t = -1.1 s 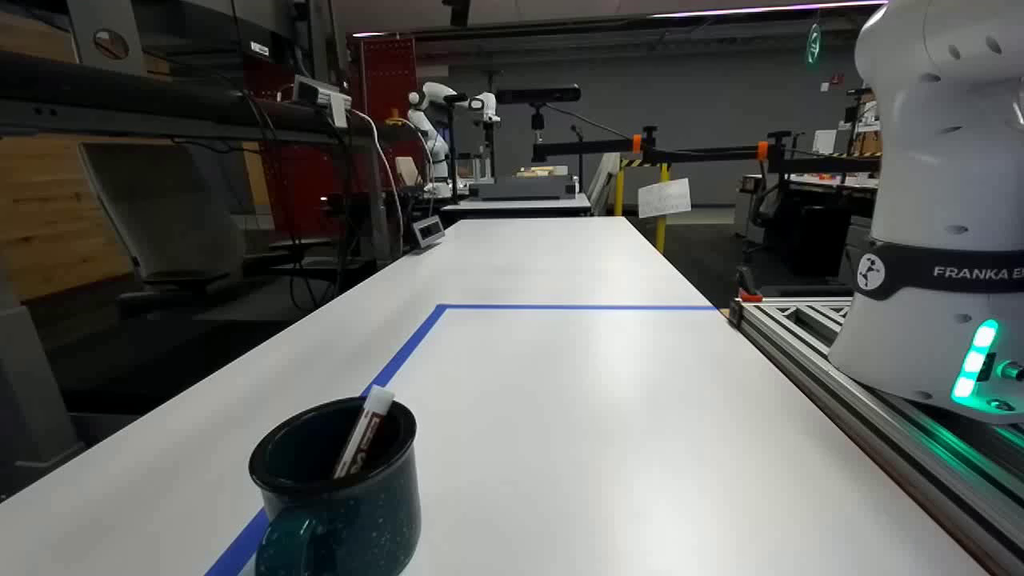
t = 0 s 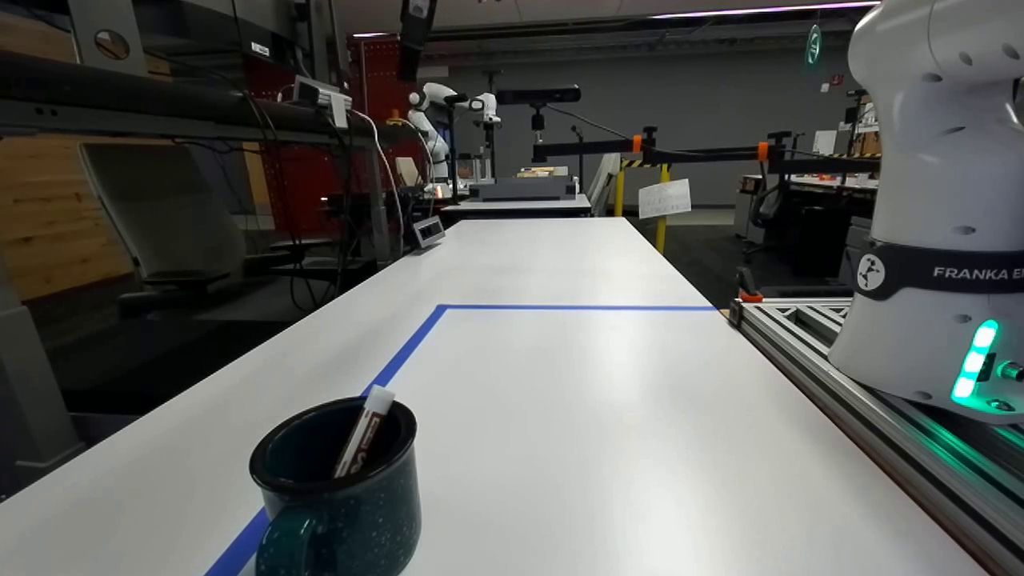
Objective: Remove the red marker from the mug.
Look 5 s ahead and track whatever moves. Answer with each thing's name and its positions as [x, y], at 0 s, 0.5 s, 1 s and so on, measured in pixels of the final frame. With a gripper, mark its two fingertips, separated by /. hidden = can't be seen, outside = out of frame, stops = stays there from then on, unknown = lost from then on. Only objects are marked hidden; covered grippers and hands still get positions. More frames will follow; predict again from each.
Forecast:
red marker: [349, 458] [349, 458] [349, 458] [349, 458] [349, 458] [349, 458] [349, 458] [349, 457] [353, 456] [351, 450] [342, 388]
gripper: [404, 83]/[412, 52] [365, 171]/[403, 142] [363, 217]/[424, 189] [345, 249]/[403, 234] [329, 321]/[399, 311] [325, 371]/[403, 377] [336, 383]/[408, 401] [348, 408]/[376, 416] [356, 411]/[369, 415] [359, 405]/[398, 415] [371, 408]/[390, 413]

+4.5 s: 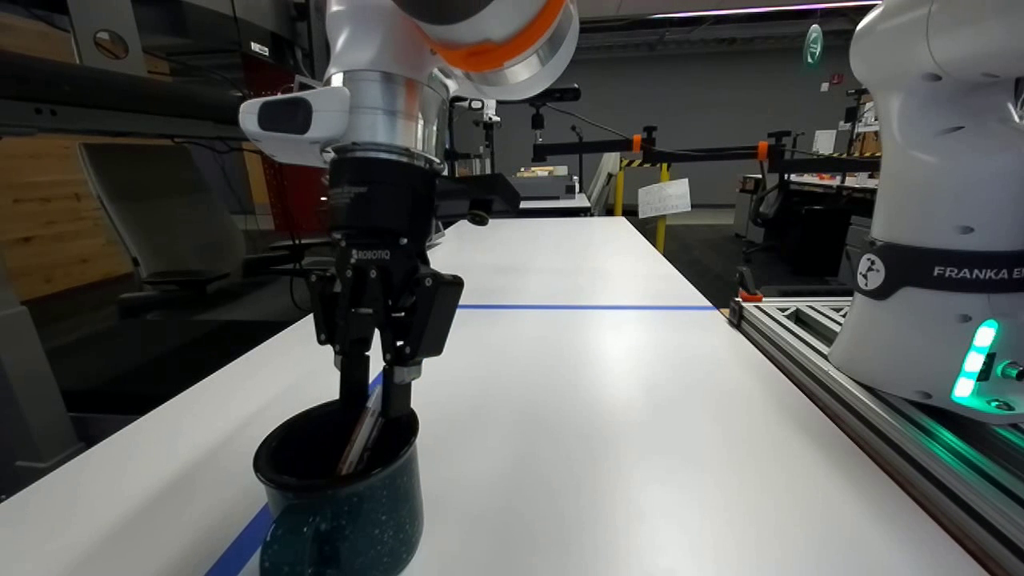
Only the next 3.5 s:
red marker: [352, 454] [342, 392] [333, 330] [343, 305] [388, 355] [405, 405] stops
gripper: [358, 405]/[398, 415] [371, 408]/[390, 413] [355, 329]/[372, 331] [374, 245]/[386, 247] [412, 323]/[422, 328] [438, 384]/[448, 390] [433, 371]/[466, 379] [360, 250]/[378, 249]

